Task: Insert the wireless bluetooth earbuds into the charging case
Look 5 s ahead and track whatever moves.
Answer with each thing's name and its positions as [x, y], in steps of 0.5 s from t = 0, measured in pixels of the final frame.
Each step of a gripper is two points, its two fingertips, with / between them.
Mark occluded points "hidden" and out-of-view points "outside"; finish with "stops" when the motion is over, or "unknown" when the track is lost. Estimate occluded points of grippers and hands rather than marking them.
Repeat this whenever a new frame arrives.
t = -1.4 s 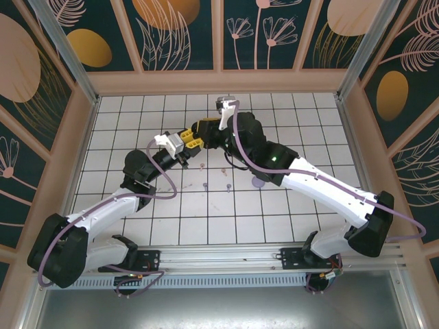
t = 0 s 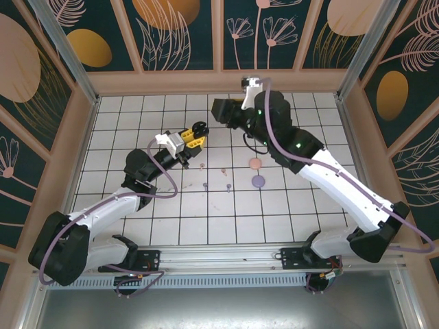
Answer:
black charging case: [200, 129] [204, 131] [208, 133] [215, 132] hidden hidden hidden hidden [215, 136] stops
robot's left gripper: [201, 132]/[204, 137] [204, 137]/[207, 141] [208, 139]/[210, 143] [213, 135]/[216, 137] [224, 135]/[227, 135] [224, 140]/[227, 139] [215, 139]/[222, 137] [204, 133]/[214, 132] [188, 115]/[200, 115] [158, 99]/[183, 98] [146, 107]/[172, 103]
robot's right gripper: [214, 102]/[226, 102] [200, 109]/[200, 109] [214, 131]/[214, 131] [238, 146]/[251, 148] [251, 152]/[266, 155] [253, 150]/[267, 154] [252, 148]/[268, 152] [251, 143]/[272, 149] [255, 143]/[280, 148] [264, 139]/[289, 145] [254, 156]/[279, 159]

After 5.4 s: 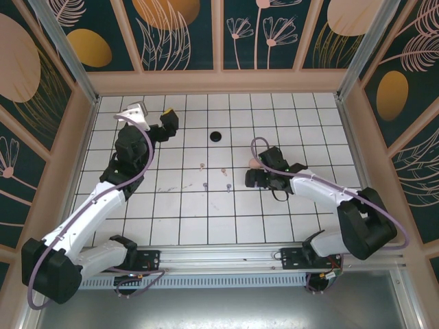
purple charging case: hidden hidden hidden [258, 181] [257, 182] hidden hidden hidden hidden hidden [226, 119]
robot's left gripper: [145, 115]/[169, 110] [156, 130]/[178, 126] [163, 130]/[184, 127] [167, 131]/[188, 129] [167, 132]/[188, 130] [169, 132]/[190, 130] [170, 131]/[191, 129] [172, 131]/[192, 130] [176, 134]/[195, 134] [185, 145]/[202, 148] [197, 140]/[212, 146]
robot's right gripper: [251, 180]/[274, 181] [247, 181]/[269, 182] [244, 178]/[266, 178] [241, 180]/[263, 179] [242, 182]/[264, 181] [246, 184]/[264, 180] [248, 183]/[263, 180] [249, 183]/[260, 180] [249, 183]/[260, 181] [237, 139]/[247, 142] [223, 112]/[229, 119]

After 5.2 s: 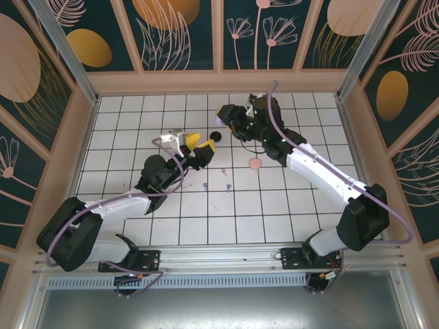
purple charging case: [222, 121] [213, 125] [211, 125] [212, 124] [213, 123] [222, 128] [226, 134] [231, 139] [233, 142] stops
robot's left gripper: [200, 135]/[213, 141] [206, 125]/[216, 131] [208, 123]/[216, 128] [211, 124]/[215, 126] [212, 124]/[215, 126] [219, 128]/[222, 131] [227, 136]/[229, 139] [230, 142]/[231, 144] stops
robot's right gripper: [218, 113]/[224, 121] [212, 118]/[217, 125] [209, 120]/[215, 127] [210, 119]/[216, 126] [215, 109]/[225, 123] [246, 125]/[262, 128] [239, 148]/[252, 141] [235, 148]/[247, 142] [242, 139]/[253, 135] [245, 142]/[256, 137] [242, 146]/[249, 142]

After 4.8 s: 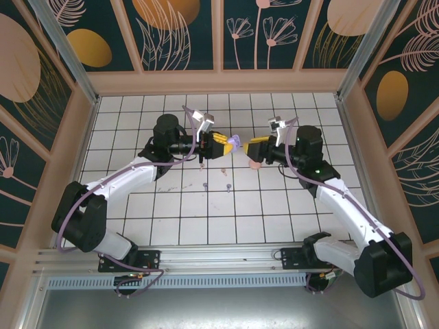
purple charging case: [233, 143] [233, 143] [233, 142] [233, 141] [233, 140] [235, 135] [236, 131] [232, 133] [226, 137] [225, 137] [222, 138]
robot's left gripper: [231, 143]/[232, 146] [231, 143]/[232, 146] [231, 143]/[232, 145] [231, 142]/[232, 145] [231, 141]/[232, 144] [226, 131]/[231, 141] [219, 121]/[227, 137] [221, 134]/[227, 146] [223, 139]/[226, 149] [225, 142]/[226, 146] [223, 145]/[225, 148]
robot's right gripper: [244, 145]/[251, 141] [239, 147]/[245, 144] [238, 143]/[243, 140] [236, 142]/[241, 139] [237, 140]/[237, 140] [239, 134]/[239, 134] [244, 130]/[244, 130] [235, 133]/[235, 133] [231, 137]/[232, 137] [231, 137]/[232, 137] [238, 129]/[251, 121]

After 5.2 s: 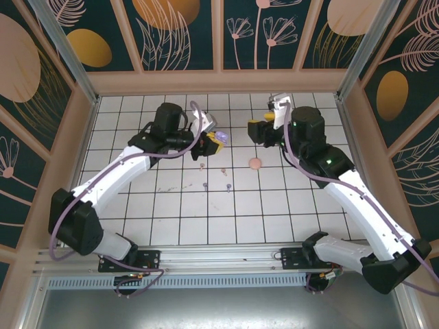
purple charging case: [220, 138] [206, 135] [193, 139] [191, 151] [180, 143] [169, 143] [159, 144] [153, 144] stops
robot's left gripper: [220, 141]/[222, 144] [209, 126]/[212, 130] [194, 140]/[198, 143] [193, 151]/[197, 155] [183, 142]/[187, 145] [176, 142]/[180, 144] [160, 144]/[164, 146] [156, 144]/[161, 146] stops
robot's right gripper: [250, 122]/[264, 117] [251, 134]/[265, 135] [251, 143]/[265, 145] [245, 156]/[257, 158] [233, 175]/[245, 176] [206, 171]/[217, 171] [201, 173]/[212, 172] [201, 182]/[211, 180] [202, 182]/[211, 181] stops

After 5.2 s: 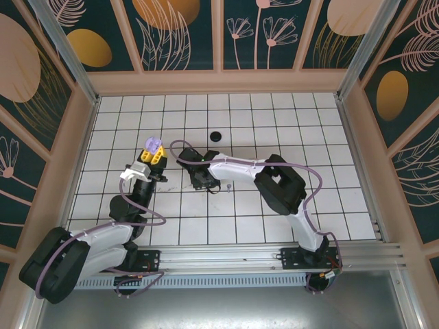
purple charging case: [153, 145] [163, 145] [174, 145] [185, 145] [193, 143] [195, 141] [194, 141] [195, 142] stops
robot's left gripper: [156, 145]/[161, 146] [159, 144]/[164, 146] [173, 144]/[177, 147] [189, 146]/[192, 149] [196, 142]/[200, 146] [199, 141]/[202, 145] [200, 141]/[202, 145] [200, 142]/[203, 146] stops
robot's right gripper: [203, 184]/[208, 183] [210, 186]/[213, 185] [218, 157]/[221, 157] [221, 128]/[224, 127] [209, 121]/[212, 119] [197, 133]/[199, 131] [195, 137]/[197, 135] [196, 135]/[198, 134] [197, 136]/[198, 135] [199, 136]/[201, 135] [205, 135]/[207, 134]

